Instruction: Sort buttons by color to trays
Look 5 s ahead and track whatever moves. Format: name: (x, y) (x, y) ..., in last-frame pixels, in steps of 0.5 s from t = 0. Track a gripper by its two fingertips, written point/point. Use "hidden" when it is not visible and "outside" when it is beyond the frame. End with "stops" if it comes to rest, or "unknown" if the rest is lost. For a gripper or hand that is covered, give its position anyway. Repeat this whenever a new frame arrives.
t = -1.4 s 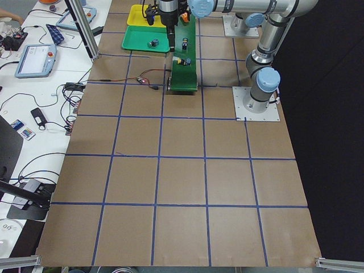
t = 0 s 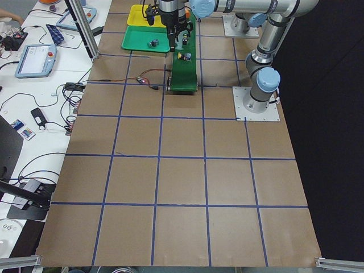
green push button: (185, 39) (183, 36) (177, 32) (163, 23) (156, 22) (154, 27) (151, 32) stops
yellow push button: (184, 56) (184, 55) (184, 53) (184, 51) (184, 50) (184, 48) (184, 47) (184, 45) (185, 44) (185, 42) (185, 41)
orange cylinder: (185, 13) (185, 12) (185, 10) (185, 9) (185, 7) (184, 6) (184, 5) hidden hidden hidden hidden
robot's right gripper: (179, 42)/(190, 37) (183, 43)/(187, 41) (178, 35)/(182, 33) (169, 27)/(171, 25) (156, 29)/(157, 27) (155, 29)/(156, 25) (161, 29)/(161, 21) (175, 28)/(177, 20) (182, 34)/(185, 26) (184, 39)/(186, 31) (184, 43)/(187, 35)

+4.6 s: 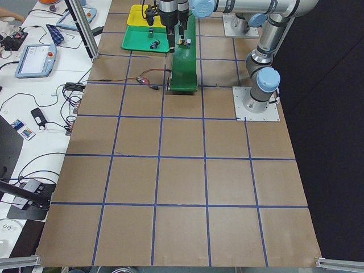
robot's right gripper: (184, 39)/(187, 31) (184, 44)/(187, 35) (185, 45)/(187, 39) (179, 38)/(181, 34) (165, 22)/(167, 18) (161, 15)/(163, 11) (159, 17)/(161, 14) (156, 16)/(160, 10) (160, 9)/(164, 2) (176, 2)/outside (185, 4)/outside

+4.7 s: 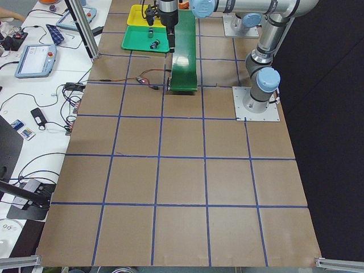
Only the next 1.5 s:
robot's right gripper: (182, 4)/outside (184, 3)/outside outside outside

